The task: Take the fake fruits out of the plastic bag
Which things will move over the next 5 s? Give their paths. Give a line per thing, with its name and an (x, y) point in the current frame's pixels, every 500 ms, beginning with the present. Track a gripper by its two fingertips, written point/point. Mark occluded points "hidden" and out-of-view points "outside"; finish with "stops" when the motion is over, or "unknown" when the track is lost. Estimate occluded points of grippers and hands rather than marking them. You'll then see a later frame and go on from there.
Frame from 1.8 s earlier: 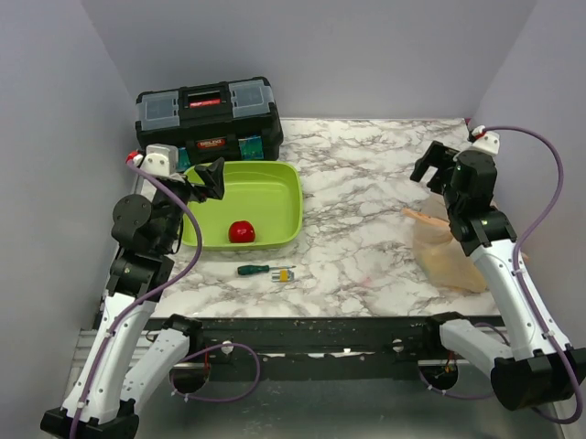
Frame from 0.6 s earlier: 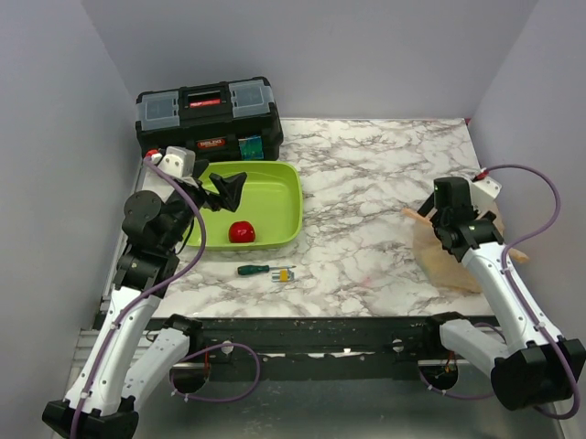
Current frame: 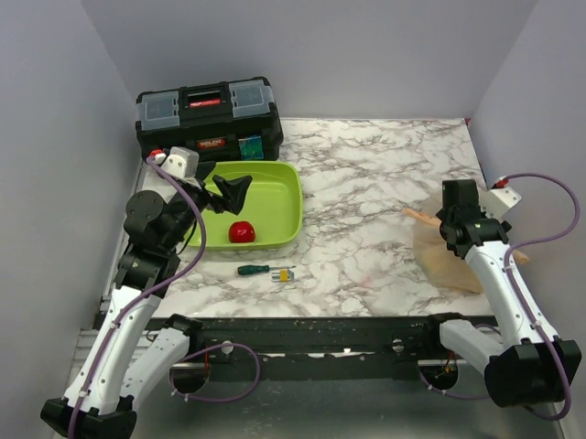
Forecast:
translucent orange plastic bag: (455, 242) (454, 241) (449, 239) (430, 239) (392, 240) (370, 238) (367, 236) (369, 238) (367, 238) (363, 241) (361, 243)
robot's left gripper: (216, 162)/(250, 174) (220, 163)/(253, 176) (239, 168)/(269, 175) (246, 203)/(272, 203) (300, 194)/(320, 200) (316, 192)/(336, 204) (323, 210)/(343, 224) (327, 211)/(347, 225) (329, 214)/(348, 226) (332, 221)/(348, 231) (339, 232)/(346, 237)
robot's right gripper: (457, 216)/(480, 240) (460, 224)/(471, 235) (440, 229)/(442, 231) (417, 229)/(417, 229) (374, 230)/(374, 230) (353, 221)/(353, 221) (346, 209)/(354, 218) (362, 220)/(383, 222) (364, 242)/(368, 242) (352, 250)/(352, 250) (351, 249)/(351, 249)

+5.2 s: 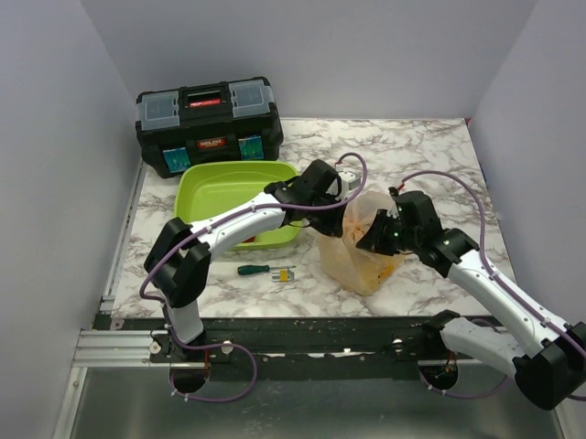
translucent orange plastic bag: (361, 243) (363, 243) (362, 243) (362, 242) (363, 242) (370, 242) (373, 243) (372, 245) (372, 246) (371, 244) (371, 240)
robot's right gripper: (358, 244)/(360, 244) (359, 220)/(369, 224) (358, 220)/(365, 224) (358, 224)/(361, 226) (369, 217)/(369, 217) (397, 205)/(397, 205) (415, 197)/(417, 198) (382, 201)/(409, 208) (372, 214)/(396, 220) (390, 210)/(398, 213) (409, 206)/(409, 206)

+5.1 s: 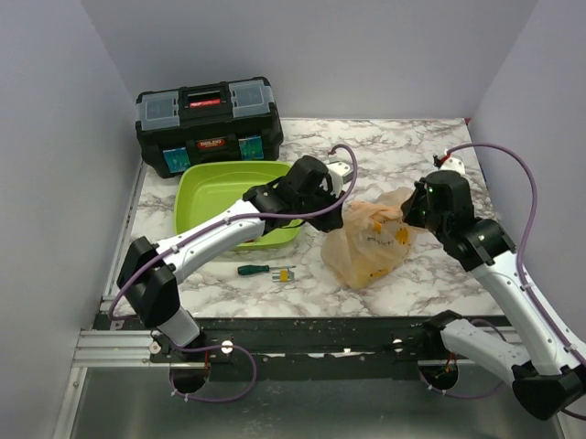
translucent orange plastic bag: (371, 239) (350, 248) (346, 252) (353, 248) (357, 245) stops
robot's left gripper: (340, 222)/(342, 224) (338, 216)/(351, 227) (343, 223)/(345, 225) (335, 213)/(335, 213) (331, 210)/(331, 210) stops
robot's right gripper: (405, 205)/(405, 205) (364, 220)/(364, 220) (363, 220)/(363, 220) (411, 211)/(412, 211) (402, 199)/(423, 202) (362, 208)/(383, 203) (360, 203)/(368, 202) (386, 192)/(386, 192) (369, 198)/(393, 195) (352, 217)/(376, 209) (392, 197)/(392, 197)

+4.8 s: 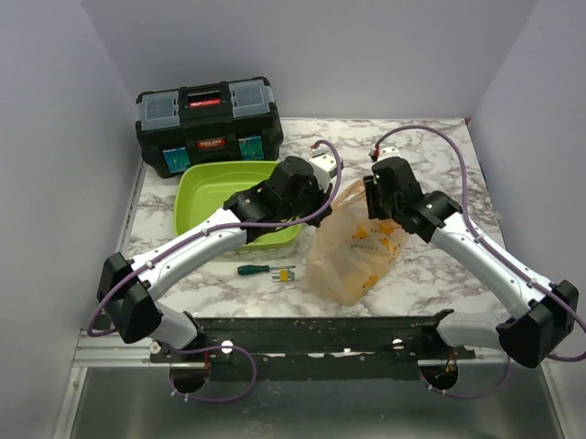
translucent orange plastic bag: (356, 244) (369, 246) (373, 247) (374, 248) (374, 248) (375, 247) (375, 242) (370, 203) (366, 191) (362, 204) (357, 209)
yellow fake lemon: hidden hidden hidden hidden hidden hidden hidden hidden (340, 207) (333, 212) (333, 217)
dark brown fake fruit: hidden hidden (397, 243) (397, 243) (397, 243) (397, 243) hidden (390, 168) (391, 193) (385, 214) hidden
robot's left gripper: (331, 210)/(331, 211) (330, 210)/(330, 210) (326, 208)/(338, 218) (332, 198)/(368, 218) (351, 184)/(388, 201) (358, 179)/(386, 193) (369, 171)/(369, 171) (359, 115)/(360, 115) (336, 197)/(336, 197) (331, 206)/(331, 206) (329, 219)/(329, 219)
robot's right gripper: (371, 204)/(382, 202) (423, 192)/(423, 192) (420, 192)/(420, 192) (413, 193)/(413, 193) (416, 193)/(416, 193) (421, 195)/(421, 195) (410, 179)/(410, 179) (446, 120)/(446, 120) (427, 184)/(432, 187) (400, 161)/(426, 167) (332, 210)/(357, 204)

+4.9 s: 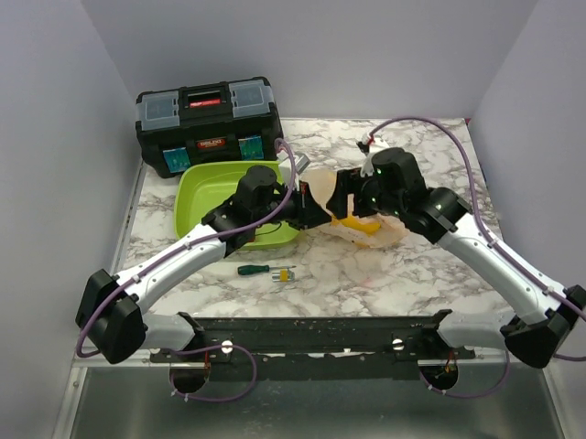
yellow fake mango: (361, 224) (363, 222) (368, 234) (368, 238) (368, 238) (368, 238) (368, 238) (365, 237) (362, 238) stops
dark brown fake fruit: hidden (386, 220) (390, 230) (391, 232) (391, 232) hidden hidden hidden hidden hidden (363, 224)
robot's left gripper: (330, 216)/(330, 216) (322, 227)/(322, 227) (311, 237)/(311, 237) (312, 240)/(312, 240) (312, 238)/(313, 238) (314, 232)/(314, 232) (313, 229)/(313, 229) (310, 228)/(314, 229) (293, 230)/(314, 238) (302, 266)/(323, 269) (283, 243)/(310, 249)
robot's right gripper: (328, 205)/(352, 200) (377, 219)/(400, 223) (436, 211)/(438, 212) (382, 184)/(417, 183) (328, 222)/(354, 206) (350, 231)/(375, 214) (350, 237)/(374, 220) (357, 219)/(367, 213) (354, 206)/(354, 206) (359, 194)/(359, 194) (375, 182)/(375, 182)

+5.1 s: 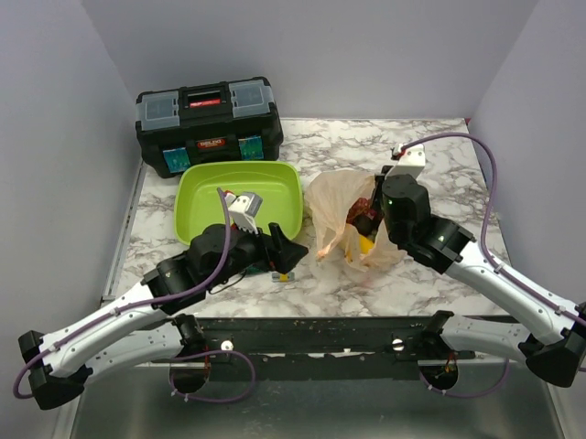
translucent orange plastic bag: (355, 219) (355, 217) (359, 217) (362, 215) (363, 214) (364, 203) (360, 197) (355, 204) (355, 202) (356, 212) (357, 221)
yellow fake mango: (361, 243) hidden hidden hidden hidden hidden (345, 211) (355, 233) (360, 236) (365, 241) (369, 246)
yellow fake lemon: hidden hidden hidden hidden hidden hidden (335, 195) (331, 208) (330, 207) (336, 216) (341, 225)
red fake grapes: (362, 211) (368, 212) (370, 213) (370, 215) (370, 215) hidden hidden (354, 197) (356, 195) (360, 206) (364, 217)
dark brown fake fruit: (363, 224) (364, 225) (365, 224) (366, 225) (366, 225) hidden hidden (358, 212) hidden hidden (372, 227)
robot's left gripper: (282, 241)/(307, 248) (315, 227)/(342, 241) (332, 230)/(350, 242) (335, 227)/(359, 246) (346, 233)/(362, 245) (334, 221)/(334, 221) (313, 201)/(313, 201) (304, 211)/(304, 211) (302, 215)/(302, 215) (280, 216)/(281, 216) (290, 228)/(290, 228)
robot's right gripper: (378, 179)/(378, 179) (380, 171)/(380, 171) (381, 169)/(381, 169) (381, 167)/(381, 167) (381, 166)/(381, 166) (382, 149)/(382, 149) (377, 134)/(380, 133) (355, 189)/(388, 190) (373, 230)/(393, 234) (430, 244)/(431, 245) (385, 217)/(417, 224)

